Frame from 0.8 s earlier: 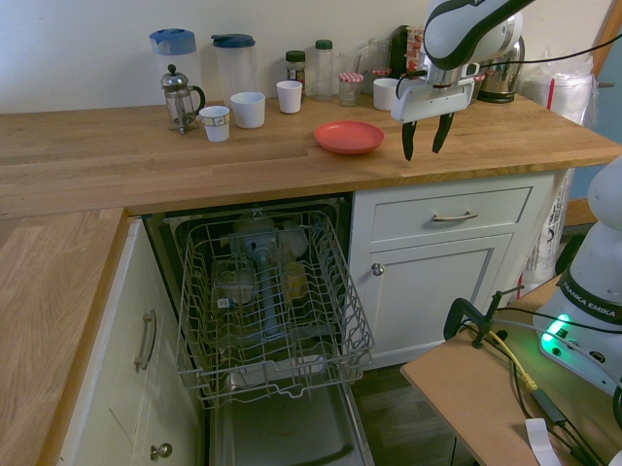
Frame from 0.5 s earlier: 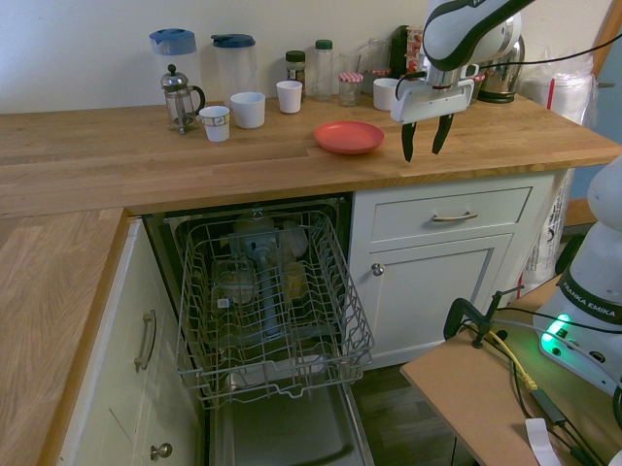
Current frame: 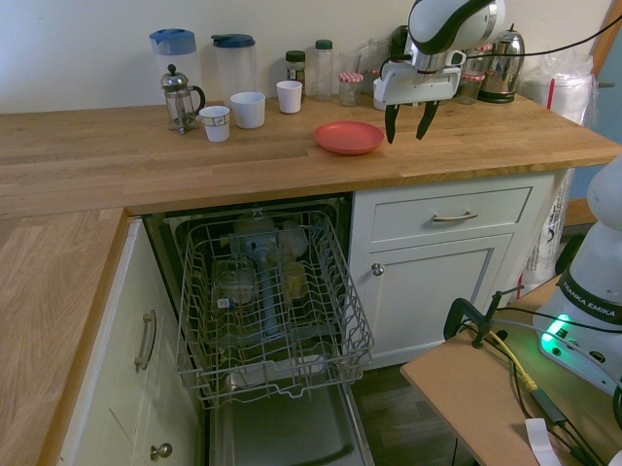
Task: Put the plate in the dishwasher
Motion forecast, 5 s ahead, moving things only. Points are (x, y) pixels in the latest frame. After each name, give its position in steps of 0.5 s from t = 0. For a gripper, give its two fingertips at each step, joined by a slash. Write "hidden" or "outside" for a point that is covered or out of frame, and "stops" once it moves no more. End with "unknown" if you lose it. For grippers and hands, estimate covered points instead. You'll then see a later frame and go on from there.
red plate: (349, 137) (349, 137) (349, 137) (349, 137) (348, 138) (345, 129) (341, 120) (336, 110) (319, 103) (304, 106) (280, 113)
robot gripper: (391, 144)/(419, 139) (376, 139)/(404, 138) (362, 134)/(390, 138) (357, 135)/(385, 141) (363, 137)/(381, 137) (364, 126)/(378, 126) (365, 114)/(374, 114) (365, 101)/(369, 100) (347, 87)/(351, 84) (326, 83)/(331, 80) (294, 89)/(299, 86)

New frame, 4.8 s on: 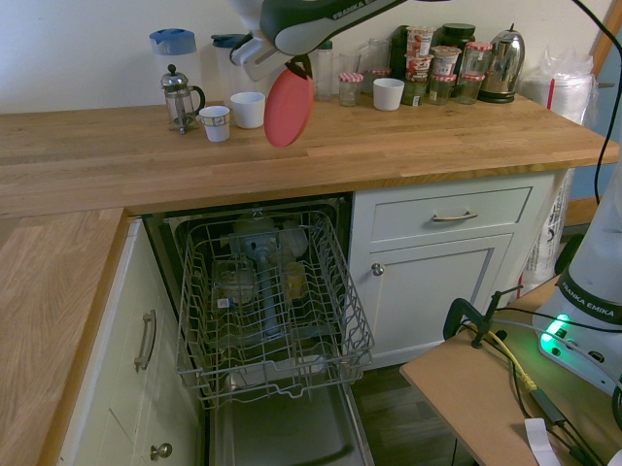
red plate: (289, 105) (266, 125) (244, 145) (223, 167) (224, 208) (228, 252) (234, 280) (236, 292) (232, 297) (234, 308) (236, 312)
robot gripper: (306, 81)/(311, 78) (277, 101)/(281, 98) (247, 122)/(250, 117) (220, 145)/(222, 139) (222, 186)/(223, 181) (222, 239)/(223, 233) (222, 266)/(221, 260) (219, 276)/(217, 271) (209, 286)/(207, 281) (205, 305)/(203, 299) (204, 311)/(201, 304)

